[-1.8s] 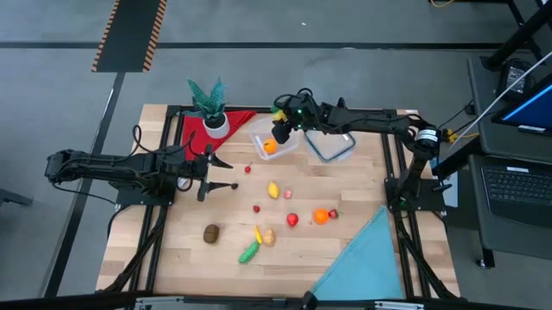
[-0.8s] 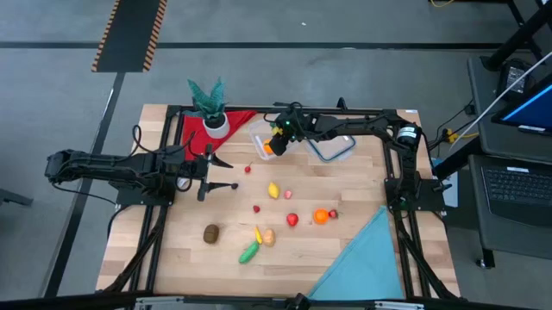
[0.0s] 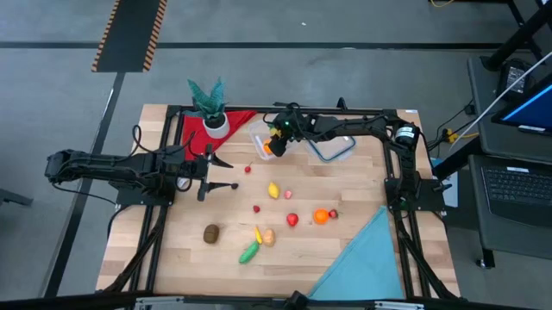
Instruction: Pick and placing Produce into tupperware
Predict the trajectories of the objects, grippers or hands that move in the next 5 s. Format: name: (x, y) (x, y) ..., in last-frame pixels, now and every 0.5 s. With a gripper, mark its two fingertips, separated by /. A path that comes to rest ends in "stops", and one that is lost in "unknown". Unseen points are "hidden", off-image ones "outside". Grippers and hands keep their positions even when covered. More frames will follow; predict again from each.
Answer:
robot's right gripper: (271, 138)/(278, 129) (270, 137)/(277, 128) (269, 137)/(277, 126) (267, 144)/(275, 131) (269, 178)/(271, 162) (268, 190)/(268, 173) (276, 206)/(273, 189) (282, 207)/(278, 190) (280, 203)/(278, 186) (279, 197)/(279, 180) (280, 193)/(281, 177)

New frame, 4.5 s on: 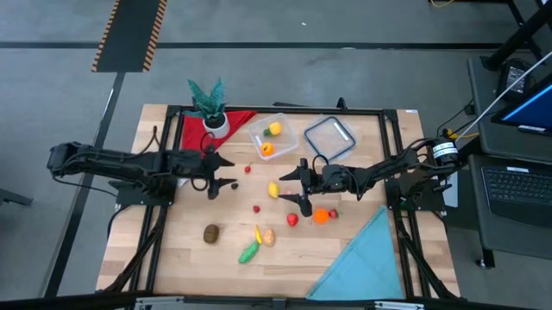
toy blackberry: (235, 186) (235, 186) (235, 186) (235, 186) (235, 186) (235, 186) (235, 186) (235, 186) (236, 183) (241, 175) (244, 175)
robot's left gripper: (235, 166)/(237, 180) (231, 169)/(233, 183) (233, 181)/(234, 195) (234, 181)/(235, 195) (234, 180)/(236, 194) (235, 181)/(237, 195) (234, 179)/(236, 190) (234, 182)/(236, 187) (235, 184)/(236, 188) (242, 175)/(242, 179) (246, 174)/(245, 178)

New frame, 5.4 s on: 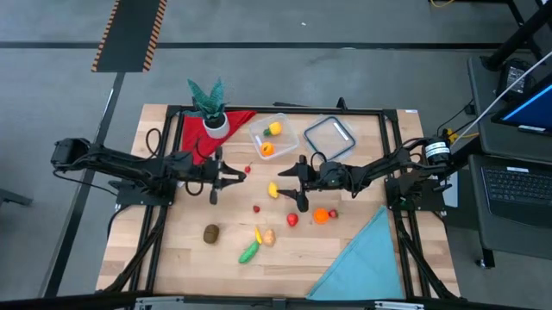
toy blackberry: (241, 177) (237, 172) (244, 164) (252, 155) (260, 142) (263, 133) (261, 138) hidden hidden hidden hidden
robot's left gripper: (244, 175)/(244, 179) (240, 170)/(240, 174) (239, 159)/(240, 163) (250, 153)/(251, 156) (262, 139)/(263, 143) (262, 131)/(263, 135) (261, 137)/(262, 141) (266, 134)/(267, 137) (262, 132)/(263, 135) stops
robot's right gripper: (277, 191)/(278, 175) (284, 184)/(285, 167) (285, 171)/(290, 156) stops

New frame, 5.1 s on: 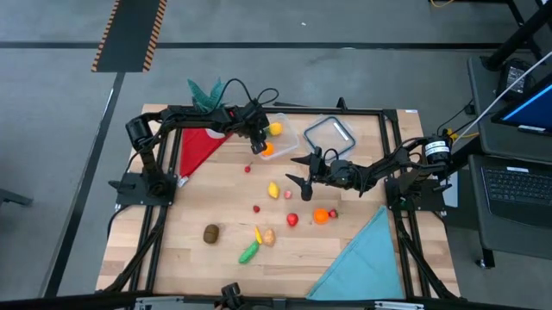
robot's left gripper: (261, 129)/(265, 138) (272, 132)/(274, 142) (259, 155)/(260, 167) (242, 180)/(241, 192) (240, 184)/(238, 196) (240, 183)/(239, 195) (241, 182)/(239, 195) (241, 179)/(240, 191) (241, 177)/(240, 189) stops
robot's right gripper: (285, 175)/(290, 160) (286, 172)/(291, 157) (290, 175)/(294, 160) (294, 191)/(296, 174) (319, 198)/(318, 181) (338, 197)/(338, 179) (345, 205)/(344, 189) (347, 207)/(347, 192) (345, 207)/(345, 192) (347, 209)/(346, 192) (343, 212)/(343, 196)

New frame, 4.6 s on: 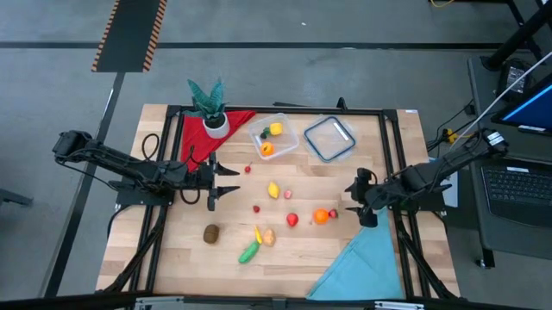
dark red toy radish: (334, 214) (334, 214) (334, 214) (334, 214) hidden hidden hidden hidden hidden (335, 187) (336, 181)
robot's right gripper: (346, 209)/(345, 192) (343, 214)/(342, 197) (339, 222)/(338, 205) (334, 226)/(334, 210) (331, 228)/(331, 213) (331, 226)/(331, 213) (331, 223)/(331, 215) (329, 216)/(330, 209) (329, 210)/(329, 202) (332, 190)/(333, 182) (330, 186)/(330, 177)

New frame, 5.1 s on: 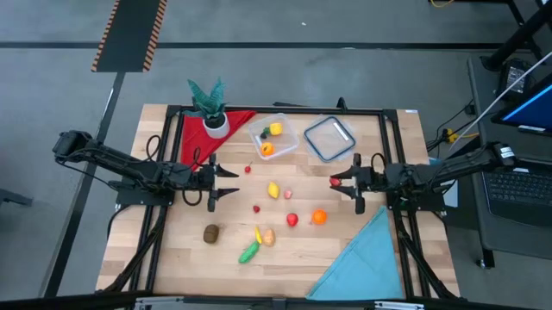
dark red toy radish: (336, 182) (336, 172) (329, 160) (310, 148) (288, 135) (283, 129) (282, 134) (282, 139) hidden hidden (284, 147)
robot's right gripper: (330, 187)/(330, 178) (329, 176)/(331, 168) (322, 164)/(325, 157) (303, 151)/(306, 144) (282, 138)/(284, 131) (278, 134)/(281, 128) (278, 136)/(280, 129) (278, 144)/(281, 138) (278, 145)/(281, 136) (279, 137)/(283, 127) (293, 171)/(292, 159)

